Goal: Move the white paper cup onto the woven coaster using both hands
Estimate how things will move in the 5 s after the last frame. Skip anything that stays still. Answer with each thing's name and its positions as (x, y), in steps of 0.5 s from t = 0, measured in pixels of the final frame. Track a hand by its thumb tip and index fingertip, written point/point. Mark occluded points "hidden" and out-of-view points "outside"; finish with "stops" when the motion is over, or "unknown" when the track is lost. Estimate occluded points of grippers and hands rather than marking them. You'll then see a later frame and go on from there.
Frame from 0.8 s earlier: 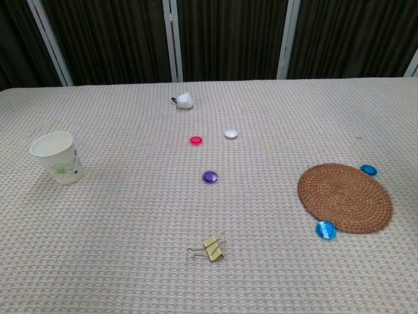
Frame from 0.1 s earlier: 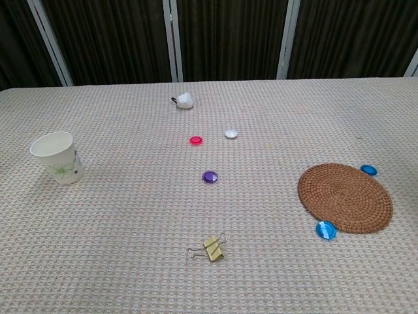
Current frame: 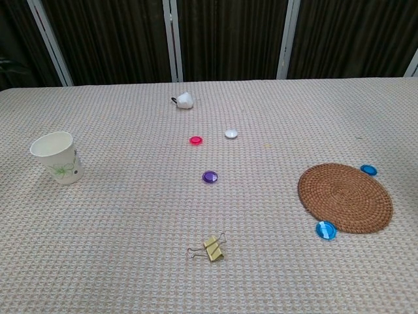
white paper cup: (58, 158) (58, 158) (63, 150) (88, 141) (152, 155) (204, 189) (212, 192) (212, 192) (212, 192) (212, 192) (212, 186)
left robot hand: outside (41, 166)/(78, 109) (52, 159)/(79, 117) (79, 151)/(103, 116) (141, 166)/(169, 132) (187, 188)/(227, 139) (130, 146)/(170, 66) (28, 98)/(37, 8) outside outside outside
right robot hand: outside outside outside outside outside outside outside outside (317, 190)/(252, 120) (237, 213)/(172, 158) (225, 205)/(179, 166)

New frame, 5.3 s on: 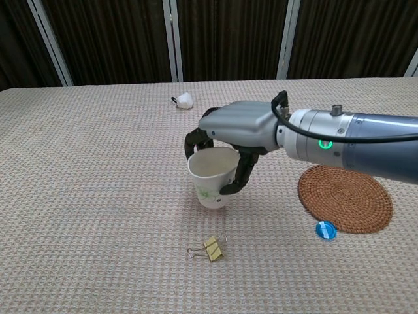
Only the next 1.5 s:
white paper cup: (214, 177) (311, 147) (365, 175) (361, 174)
right robot hand: (220, 192)/(189, 159) (315, 160)/(287, 132) (371, 190)/(338, 162) (377, 188)/(323, 125)

